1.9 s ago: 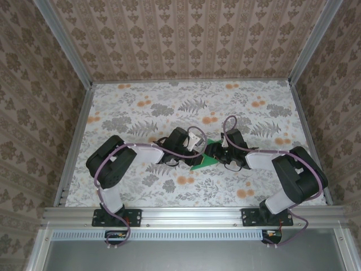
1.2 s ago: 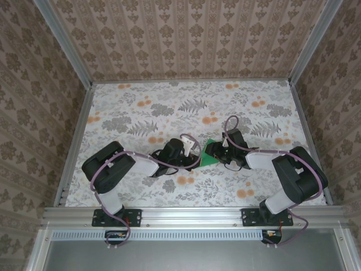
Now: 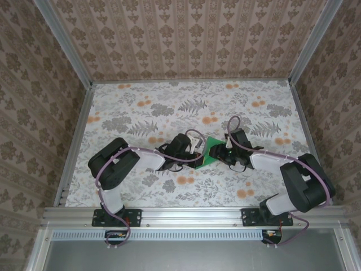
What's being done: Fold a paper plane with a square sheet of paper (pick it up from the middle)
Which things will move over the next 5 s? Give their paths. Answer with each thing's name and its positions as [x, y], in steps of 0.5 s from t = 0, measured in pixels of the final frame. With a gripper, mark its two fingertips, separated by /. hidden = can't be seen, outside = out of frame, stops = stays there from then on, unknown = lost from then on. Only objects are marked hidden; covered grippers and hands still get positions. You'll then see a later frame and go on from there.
green folded paper: [210, 152] [209, 151] [207, 150] [206, 149] stops
robot's left gripper: [206, 160]/[206, 160] [203, 160]/[203, 160] [202, 159]/[202, 159] [200, 158]/[200, 158] [199, 157]/[199, 157] [195, 155]/[197, 155] [191, 152]/[195, 152] [198, 153]/[200, 152] [202, 152]/[202, 152] [202, 153]/[203, 152] [195, 149]/[197, 149]
robot's right gripper: [209, 153]/[216, 156] [209, 152]/[214, 154] [206, 150]/[210, 151] [204, 150]/[210, 153] stops

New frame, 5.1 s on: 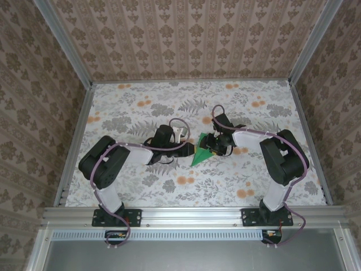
robot's right gripper: [202, 148]/[211, 152] [203, 149]/[211, 152] [204, 149]/[211, 153] [204, 150]/[211, 153] [204, 150]/[212, 153] [203, 150]/[212, 153] [203, 150]/[212, 153] [203, 150]/[211, 153] [203, 148]/[211, 151] [205, 141]/[213, 143] [208, 144]/[217, 148]

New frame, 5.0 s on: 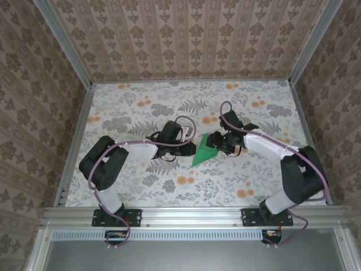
robot's left gripper: [197, 150]/[199, 150] [198, 151]/[200, 152] [197, 152]/[202, 153] [198, 153]/[204, 157] [200, 154]/[204, 158] [202, 156]/[203, 157] [205, 157]/[205, 157] [205, 160]/[206, 160] [199, 154]/[202, 155] [203, 155]/[205, 156] [205, 156]/[207, 156]
robot's right gripper: [208, 144]/[217, 148] [210, 149]/[217, 153] [208, 150]/[210, 151] [207, 148]/[208, 148] [205, 146]/[207, 147] [207, 146]/[214, 150] [207, 149]/[214, 153] stops

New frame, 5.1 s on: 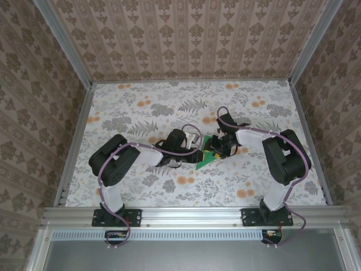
robot's right gripper: [206, 151]/[213, 155] [206, 151]/[213, 156] [206, 152]/[213, 156] [206, 151]/[213, 155] [206, 146]/[213, 148] [207, 149]/[213, 151] [208, 150]/[214, 151] [208, 150]/[215, 152] [208, 150]/[215, 152] [208, 143]/[215, 145] [207, 153]/[207, 153]

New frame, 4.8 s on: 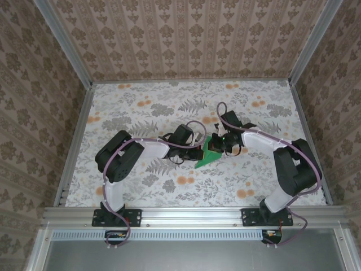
robot's right gripper: [208, 149]/[208, 149] [205, 153]/[205, 153] [211, 147]/[211, 147] [206, 151]/[206, 151] [213, 147]/[213, 147] [220, 140]/[221, 140] [226, 133]/[226, 133] [211, 148]/[211, 148] stops

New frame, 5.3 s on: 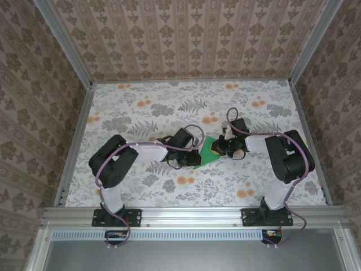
green folded paper: [209, 151] [209, 151] [209, 151] [209, 151] [209, 151] [209, 151] [207, 151] [201, 157] [199, 159] stops
robot's left gripper: [202, 163]/[203, 163] [199, 166]/[200, 166] [197, 168]/[197, 168] [201, 162]/[201, 162] [199, 163]/[199, 163] [199, 163]/[199, 163] [197, 163]/[197, 163] [191, 169]/[191, 169] [188, 170]/[188, 170] stops
robot's right gripper: [211, 150]/[211, 150] [210, 149]/[210, 150] [210, 149]/[210, 149] [210, 149]/[210, 149] [205, 150]/[205, 151] [200, 158]/[200, 158] [210, 149]/[210, 149] [194, 159]/[195, 159] [201, 154]/[201, 154] [211, 143]/[211, 143] [193, 159]/[193, 159]

